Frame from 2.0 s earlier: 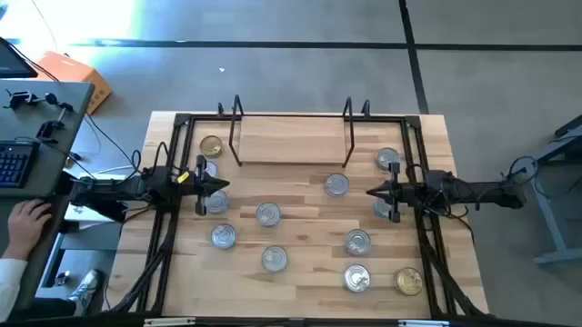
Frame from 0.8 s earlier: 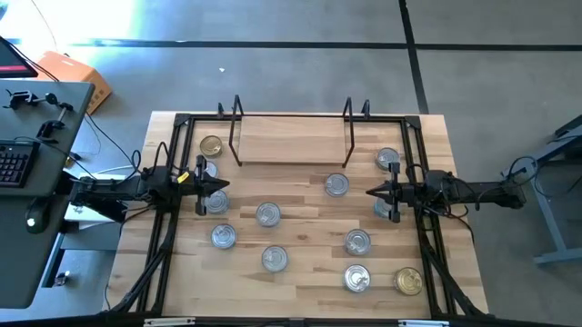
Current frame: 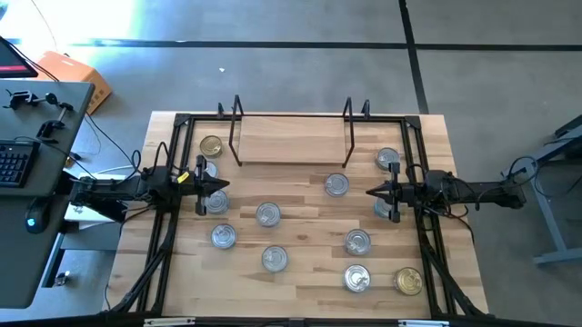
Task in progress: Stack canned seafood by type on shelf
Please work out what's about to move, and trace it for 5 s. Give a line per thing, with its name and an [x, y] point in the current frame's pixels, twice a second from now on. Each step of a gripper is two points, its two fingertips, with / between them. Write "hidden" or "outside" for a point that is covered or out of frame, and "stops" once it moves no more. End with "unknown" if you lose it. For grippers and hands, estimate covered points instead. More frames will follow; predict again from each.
silver can with pale label: [336, 185] [336, 185] [336, 185] [336, 185] [336, 185] [336, 185] [331, 189] [326, 192] [320, 195] [315, 199] [317, 195]
robot's right gripper: [366, 192]/[366, 192] [366, 192]/[366, 192] [366, 192]/[366, 192] [388, 209]/[388, 209] [355, 179]/[355, 179] [340, 185]/[341, 182] [333, 194]/[334, 185] [335, 190]/[335, 190] [321, 204]/[321, 204] [317, 206]/[317, 206] [324, 202]/[326, 198]

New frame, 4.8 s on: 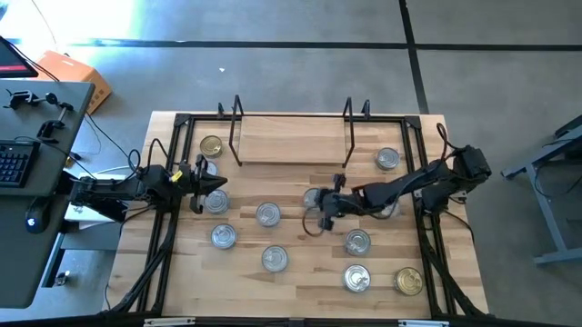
silver can with pale label: [315, 199] [322, 189] [325, 185] [322, 188] [316, 193] [312, 196] [311, 198] [310, 197] [310, 194] stops
robot's left gripper: [228, 181]/[228, 181] [228, 180]/[228, 180] [228, 180]/[228, 180] [228, 180]/[228, 180] [228, 180]/[228, 180] [228, 180]/[228, 180] [230, 178]/[230, 178] [240, 178]/[240, 178] [270, 185]/[270, 189] [293, 189]/[291, 199] [309, 187]/[305, 195]
robot's right gripper: [316, 199]/[316, 197] [326, 184]/[328, 179] [321, 195]/[323, 186] [324, 195]/[324, 195] [315, 204]/[315, 204] [311, 202]/[311, 202] [310, 201]/[310, 201] [311, 213]/[309, 204] [314, 204]/[314, 204] [312, 202]/[312, 202] [311, 198]/[311, 198]

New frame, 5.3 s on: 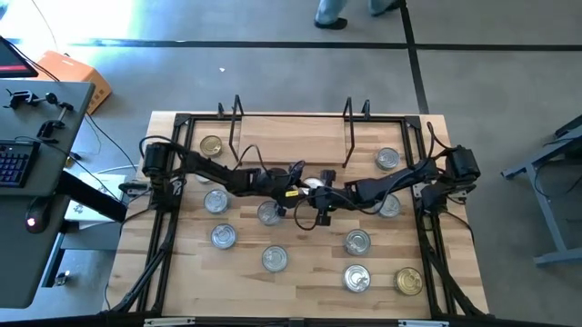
silver can with pale label: [313, 190] [314, 190] [313, 189] [311, 188] [313, 187] [316, 182] [313, 152] [316, 145] [320, 139] [323, 133] [330, 130]
robot's left gripper: [309, 188]/[305, 196] [306, 193]/[305, 194] [306, 193]/[306, 193] [309, 193]/[309, 193] [312, 194]/[312, 194] [287, 178]/[287, 178] [275, 183]/[275, 183] stops
robot's right gripper: [310, 196]/[310, 196] [309, 196]/[309, 196] [317, 206]/[317, 199] [316, 206]/[315, 193] [314, 193]/[315, 186] [319, 184]/[321, 177] [320, 156]/[321, 149] [323, 154]/[326, 140] [308, 152]/[313, 142] [318, 141]/[319, 140] [329, 128]/[329, 128]

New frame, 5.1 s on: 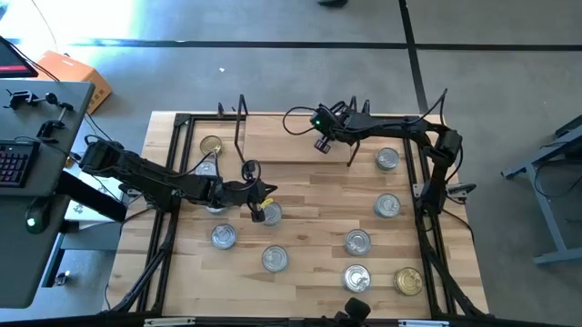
silver can with blue label: [269, 213] [269, 213] [269, 213] [284, 191] [291, 178] [291, 187] [291, 198] stops
robot's left gripper: [277, 187]/[277, 187] [273, 194]/[273, 194] [258, 225]/[258, 225] [273, 200]/[273, 200] [275, 203]/[275, 203] [274, 209]/[274, 209] [280, 214]/[280, 214] [267, 190]/[267, 190] [282, 210]/[282, 210] stops
robot's right gripper: [329, 127]/[329, 126] [298, 158]/[298, 158] [298, 202]/[298, 202] [299, 190]/[299, 189] [301, 179]/[301, 179] [292, 204]/[292, 204] [304, 200]/[304, 200] [308, 220]/[308, 220] [308, 194]/[309, 192] [301, 194]/[305, 187] [304, 199]/[306, 191]

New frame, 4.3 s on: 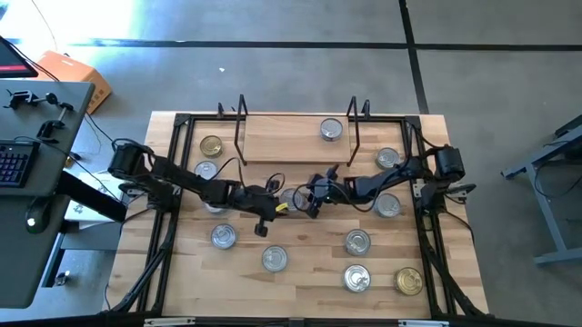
silver can with blue label: [291, 200] [291, 199] [290, 198] [291, 197] [292, 194] [296, 180] [294, 141] [297, 136] [297, 137] [298, 134] [299, 132]
robot's left gripper: [289, 211]/[288, 215] [286, 209]/[285, 213] [289, 208]/[289, 208] [290, 204]/[290, 204] [291, 203]/[291, 203] [274, 182]/[274, 182] [262, 189]/[262, 189] stops
robot's right gripper: [303, 194]/[307, 188] [302, 197]/[305, 190] [304, 206]/[304, 197] [303, 210]/[299, 195] [296, 202]/[295, 191] [301, 184]/[302, 178] [297, 148]/[299, 142] [293, 148]/[298, 134] [296, 135]/[299, 132] stops

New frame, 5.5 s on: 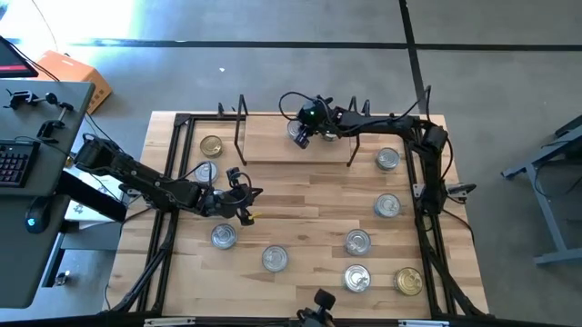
robot's right gripper: [299, 127]/[299, 127] [302, 134]/[302, 134] [302, 131]/[302, 131] [322, 142]/[322, 142] [313, 145]/[313, 145] [302, 143]/[302, 143] [298, 137]/[298, 137] [298, 128]/[298, 128] [301, 119]/[301, 119] [328, 135]/[328, 135] [334, 126]/[334, 126]

